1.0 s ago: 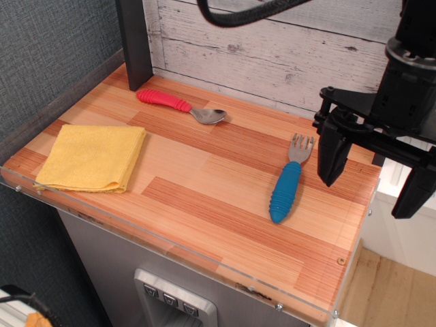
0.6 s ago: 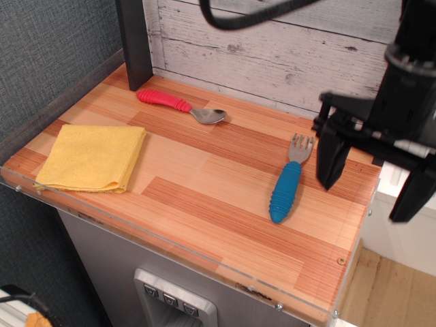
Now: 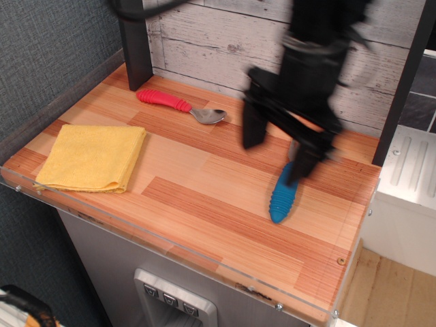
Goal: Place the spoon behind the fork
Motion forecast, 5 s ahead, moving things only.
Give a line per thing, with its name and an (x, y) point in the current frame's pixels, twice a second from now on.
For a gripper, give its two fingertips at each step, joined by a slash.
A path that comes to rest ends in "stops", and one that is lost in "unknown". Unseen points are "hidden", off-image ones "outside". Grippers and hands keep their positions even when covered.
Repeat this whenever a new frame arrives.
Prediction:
red-handled spoon: (182, 107) (182, 107) (182, 107) (182, 107) (182, 107) (182, 107) (182, 107) (181, 108) (178, 107) (164, 90) (186, 107)
black robot gripper: (250, 147)/(293, 183) (208, 105)/(220, 136) (178, 76)/(171, 102) (170, 69)/(161, 94) (171, 76)/(161, 100) (173, 87)/(163, 112) (173, 97)/(165, 120) (170, 103)/(164, 116) (166, 102)/(161, 115) (155, 85)/(151, 98) (175, 101)/(170, 115)

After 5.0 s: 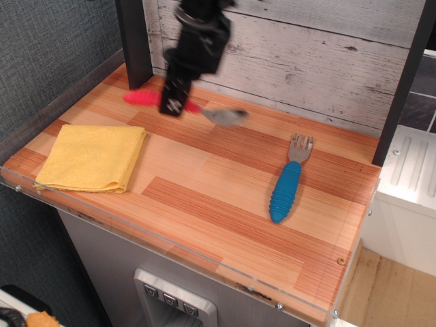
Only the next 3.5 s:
red-handled spoon: (186, 107) (203, 150) (222, 197) (244, 224) (251, 241) (250, 245) stops
black robot gripper: (175, 101)/(170, 115) (188, 143)/(182, 157) (205, 190)/(197, 206) (226, 217)/(218, 232) (233, 234)/(225, 249) (232, 222)/(217, 250) (230, 211)/(209, 251) (221, 187)/(200, 228)

